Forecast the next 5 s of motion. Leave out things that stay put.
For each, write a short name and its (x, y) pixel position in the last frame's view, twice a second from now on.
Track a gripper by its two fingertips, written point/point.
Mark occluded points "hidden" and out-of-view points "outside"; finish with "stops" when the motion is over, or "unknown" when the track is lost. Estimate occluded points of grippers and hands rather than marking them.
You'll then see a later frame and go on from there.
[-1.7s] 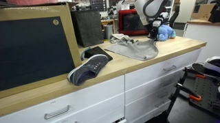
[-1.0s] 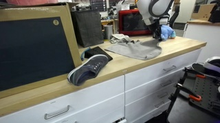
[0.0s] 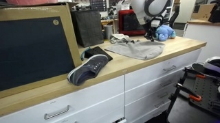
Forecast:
grey towel: (137, 49) (137, 49) (137, 49) (137, 49) (137, 49) (137, 49) (137, 49) (137, 48) (137, 47) (136, 45) (136, 44)
gripper: (154, 38)/(152, 41) (144, 35)/(138, 41) (137, 38)/(131, 44) (138, 41)/(131, 46) (133, 43)/(125, 46) (130, 44)/(121, 46) (127, 42)/(119, 43) (128, 41)/(119, 42) (128, 38)/(120, 40) (130, 35)/(124, 38) (130, 28)/(126, 32)

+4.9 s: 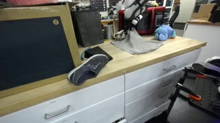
grey towel: (136, 43) (136, 44) (136, 44) (136, 44) (136, 44) (136, 44) (136, 44) (137, 45) (137, 45) (138, 46) (139, 47)
gripper: (130, 30)/(126, 34) (133, 26)/(129, 29) (136, 26)/(131, 29) (136, 33)/(129, 36) (143, 38)/(138, 40) (144, 44)/(144, 44) (142, 48)/(141, 48) (142, 51)/(142, 51) (142, 52)/(142, 52) (145, 54)/(145, 54) (148, 55)/(148, 55)

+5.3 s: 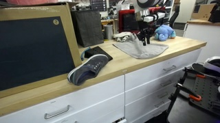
grey towel: (140, 48) (140, 48) (143, 47) (147, 46) stops
gripper: (148, 44)/(145, 46) (152, 39)/(147, 42) (157, 43)/(157, 44) (164, 39)/(163, 41) (162, 31)/(158, 35) (158, 32)/(154, 36) (159, 34)/(156, 38) (165, 39)/(165, 41) (165, 43)/(168, 46) (157, 46)/(160, 51) (153, 48)/(156, 53)

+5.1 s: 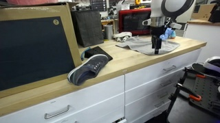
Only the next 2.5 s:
grey towel: (148, 46) (148, 46) (148, 47) (149, 50) (150, 51) (150, 51)
gripper: (153, 49)/(156, 54) (155, 53)/(156, 56) (154, 56)/(154, 56) (152, 56)/(152, 57) (159, 43)/(160, 44) (167, 30)/(168, 29)

